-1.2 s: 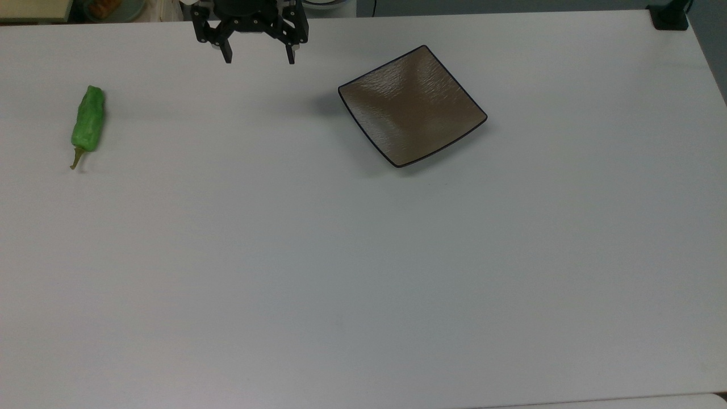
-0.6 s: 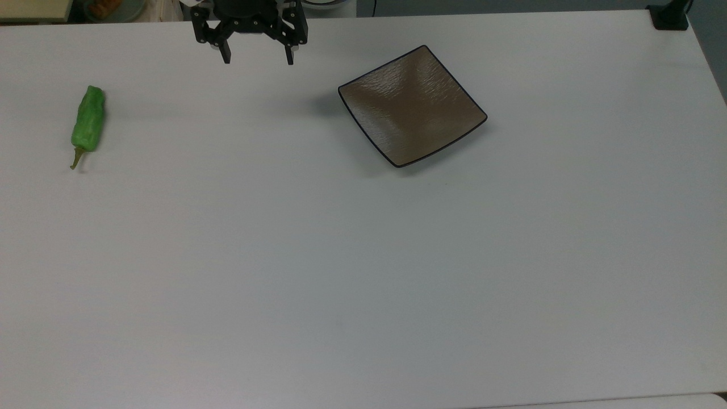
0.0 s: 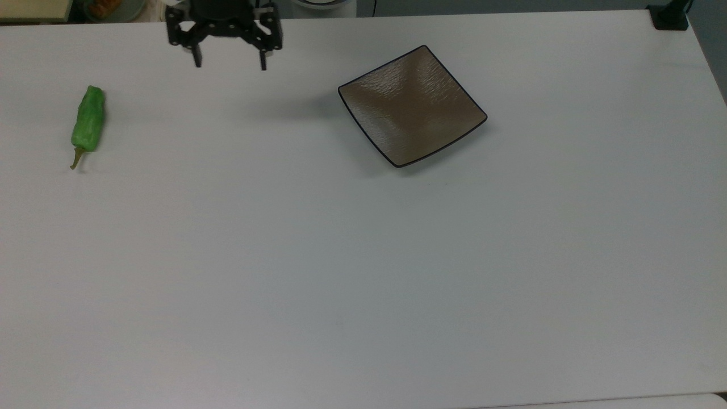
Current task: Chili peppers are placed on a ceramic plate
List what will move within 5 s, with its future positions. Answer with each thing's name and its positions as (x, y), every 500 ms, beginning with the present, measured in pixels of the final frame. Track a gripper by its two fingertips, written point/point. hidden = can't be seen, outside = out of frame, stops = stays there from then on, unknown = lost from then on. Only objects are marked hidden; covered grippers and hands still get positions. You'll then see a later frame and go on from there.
green chili pepper: (89, 123) (89, 123) (89, 123) (89, 123) (89, 123) (89, 123) (89, 123) (89, 122) (100, 118) (137, 116) (199, 126)
black two-finger gripper: (199, 66)/(264, 69) (123, 62)/(188, 67) (87, 68)/(150, 75) (68, 90)/(126, 100) (57, 106)/(114, 117) (54, 118)/(109, 126) (65, 128)/(107, 134) (74, 129)/(100, 136) (86, 125)/(112, 132) (123, 123)/(149, 130) (186, 133)/(212, 140)

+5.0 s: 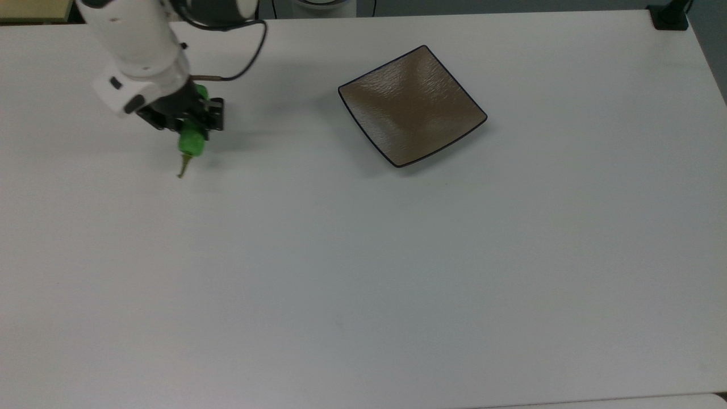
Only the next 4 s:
green chili pepper: (194, 126) (287, 128) (364, 112) (404, 108) (429, 111) stops
black two-finger gripper: (181, 133)/(207, 140) (274, 135)/(299, 141) (350, 121)/(375, 124) (373, 119)/(408, 115) (359, 111)/(414, 106) (314, 75)/(372, 76) (251, 66)/(312, 72) (253, 69)/(315, 73) (256, 71)/(318, 74)

